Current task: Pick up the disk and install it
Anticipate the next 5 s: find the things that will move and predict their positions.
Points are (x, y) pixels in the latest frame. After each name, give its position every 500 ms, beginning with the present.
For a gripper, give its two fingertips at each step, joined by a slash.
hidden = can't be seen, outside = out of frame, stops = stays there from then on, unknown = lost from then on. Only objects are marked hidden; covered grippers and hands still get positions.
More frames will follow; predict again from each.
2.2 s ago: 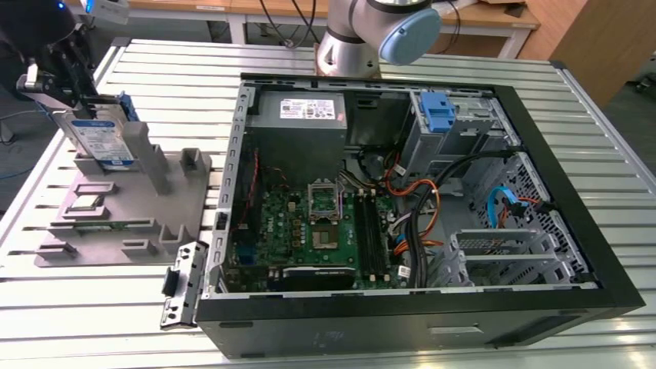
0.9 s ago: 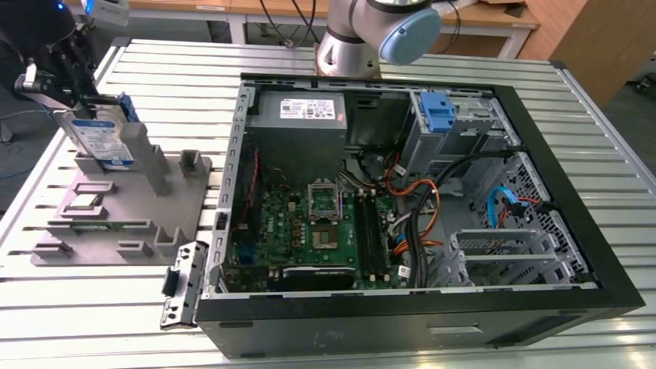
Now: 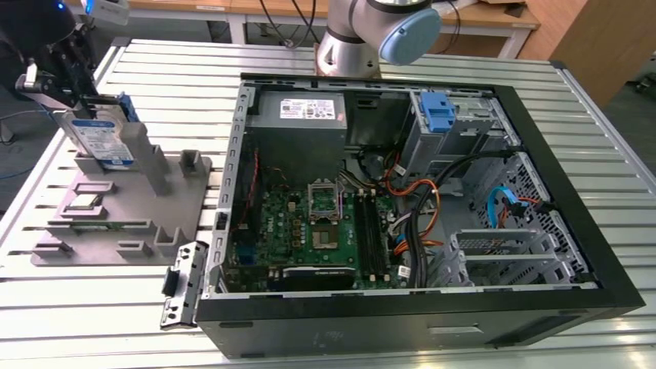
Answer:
hard disk in blue caddy: (102, 131) (102, 129) (101, 128) (100, 126) (100, 127) (100, 128) (98, 126) (97, 122) (95, 119) (93, 114) (90, 108)
gripper: (95, 108)/(89, 121) (93, 105)/(86, 118) (92, 102)/(85, 115) (91, 103)/(85, 116) (91, 105)/(84, 118) (91, 105)/(84, 118) (91, 105)/(84, 118) (90, 105)/(83, 117) (86, 98)/(79, 111) (81, 89)/(73, 101) (75, 80)/(68, 93)

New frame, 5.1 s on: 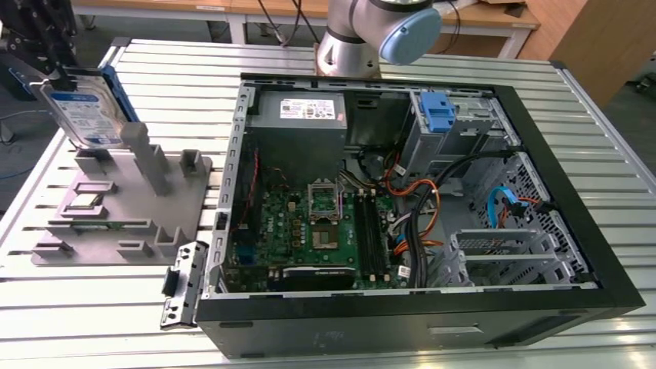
hard disk in blue caddy: (89, 108) (89, 108) (89, 107) (88, 104) (86, 101) (85, 98) (83, 94) (81, 91) (80, 88) (79, 86) (77, 83)
gripper: (75, 80)/(67, 93) (75, 80)/(67, 93) (75, 79)/(67, 92) (73, 76)/(65, 89) (70, 72)/(62, 85) (68, 68)/(60, 81) (65, 64)/(57, 77) (63, 59)/(54, 72) (61, 56)/(52, 69) (59, 53)/(50, 66) (56, 49)/(47, 62)

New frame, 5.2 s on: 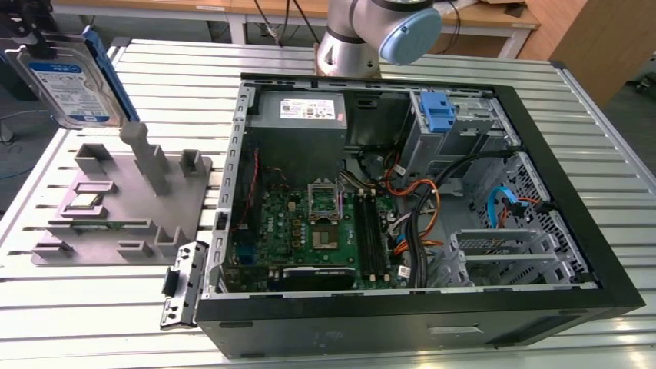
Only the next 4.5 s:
hard disk in blue caddy: (77, 82) (76, 79) (75, 78) (74, 77) (73, 74) (70, 70) (68, 65) (64, 60) (61, 54) (58, 49)
gripper: (56, 49)/(47, 62) (54, 46)/(45, 59) (54, 45)/(44, 57) (52, 43)/(43, 56) (50, 39)/(41, 52) (47, 34)/(37, 47) (43, 28)/(33, 40) (39, 21)/(29, 34) (34, 13)/(24, 26) (30, 7)/(19, 19)

